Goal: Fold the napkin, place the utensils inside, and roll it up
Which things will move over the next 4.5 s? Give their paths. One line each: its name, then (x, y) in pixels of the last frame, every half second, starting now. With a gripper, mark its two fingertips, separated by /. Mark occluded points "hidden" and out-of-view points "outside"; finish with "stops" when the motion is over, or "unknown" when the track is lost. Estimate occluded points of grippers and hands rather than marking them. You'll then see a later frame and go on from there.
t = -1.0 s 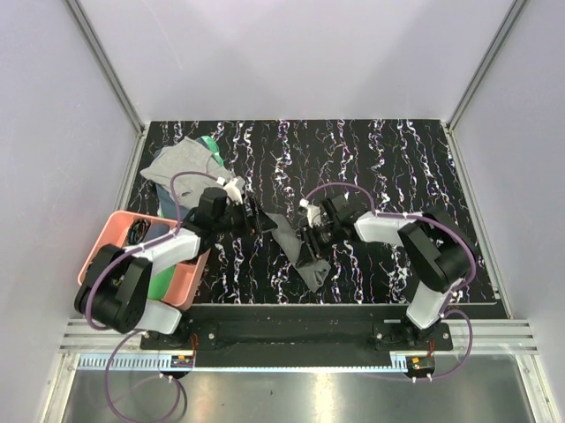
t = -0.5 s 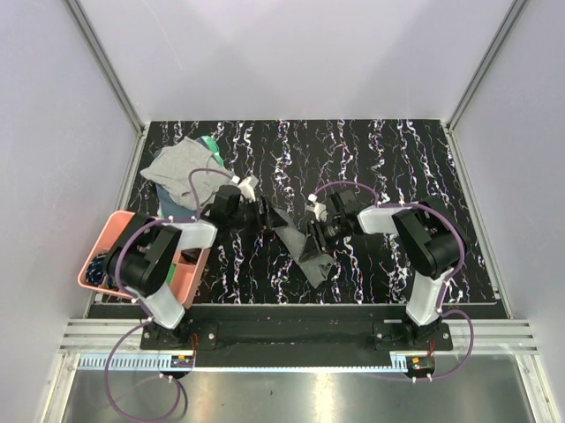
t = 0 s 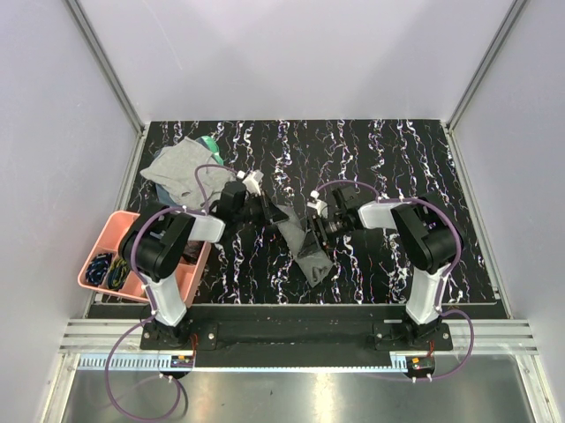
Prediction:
dark grey napkin: (305, 247) (305, 246) (302, 250) (298, 253) (301, 247) (306, 241) (300, 230) (294, 221) stops
robot's left gripper: (288, 217)/(289, 217) (290, 218)/(290, 218) (289, 222)/(290, 222) (289, 223)/(290, 223) (284, 223)/(291, 222) (274, 227)/(290, 224) (265, 224)/(282, 221) (261, 226)/(278, 223) (258, 224)/(275, 221) (238, 213)/(259, 212)
robot's right gripper: (299, 257)/(307, 258) (297, 258)/(318, 253) (293, 281)/(317, 267) (295, 291)/(315, 274) (311, 282)/(317, 278) (317, 270)/(321, 268) (310, 261)/(314, 259) (299, 250)/(308, 247) (293, 251)/(315, 240) (313, 216)/(338, 211)

